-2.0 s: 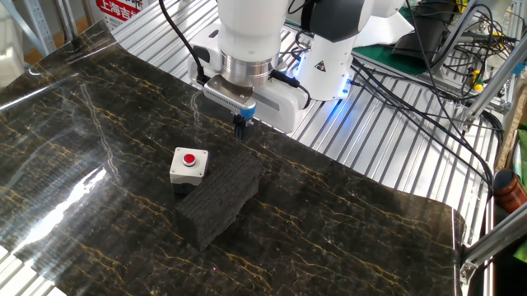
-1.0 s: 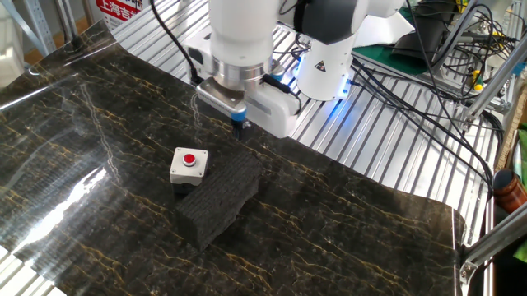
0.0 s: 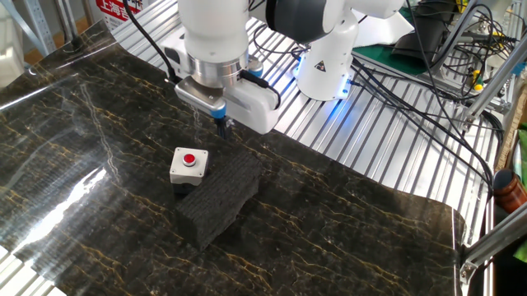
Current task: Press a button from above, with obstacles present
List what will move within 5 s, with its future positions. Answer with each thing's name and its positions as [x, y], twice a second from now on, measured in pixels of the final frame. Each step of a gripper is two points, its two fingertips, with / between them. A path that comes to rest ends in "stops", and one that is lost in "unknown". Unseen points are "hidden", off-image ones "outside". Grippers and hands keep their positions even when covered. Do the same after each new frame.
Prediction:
gripper: [225, 136]/[225, 136] [225, 137]/[225, 137] [225, 137]/[225, 137] [225, 138]/[225, 138] [217, 139]/[217, 139] [206, 138]/[206, 138] [199, 138]/[199, 138] [196, 143]/[196, 143] stops

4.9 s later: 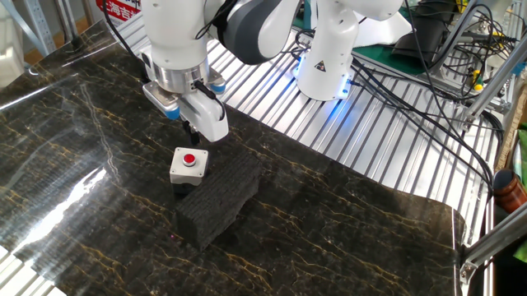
gripper: [194, 143]/[194, 143] [195, 145]/[195, 145] [197, 154]/[197, 154] [194, 158]/[194, 158] [193, 159]/[193, 159] [192, 159]/[192, 159] [192, 159]/[192, 159] [192, 159]/[192, 159] [192, 159]/[192, 159] [182, 148]/[203, 171] [172, 144]/[196, 167]

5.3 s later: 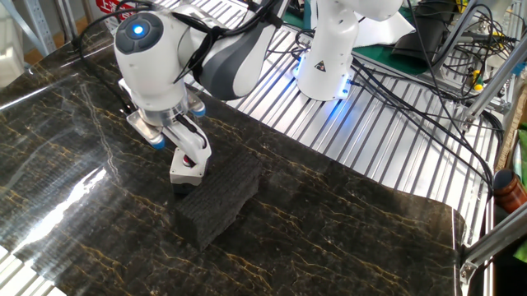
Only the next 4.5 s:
gripper: [168, 140]/[193, 163] [167, 138]/[192, 160] [167, 136]/[192, 159] [165, 133]/[190, 154] [164, 133]/[190, 155] [164, 136]/[190, 158] [164, 137]/[189, 159] [164, 136]/[189, 159] [165, 131]/[190, 153] [166, 127]/[191, 149]

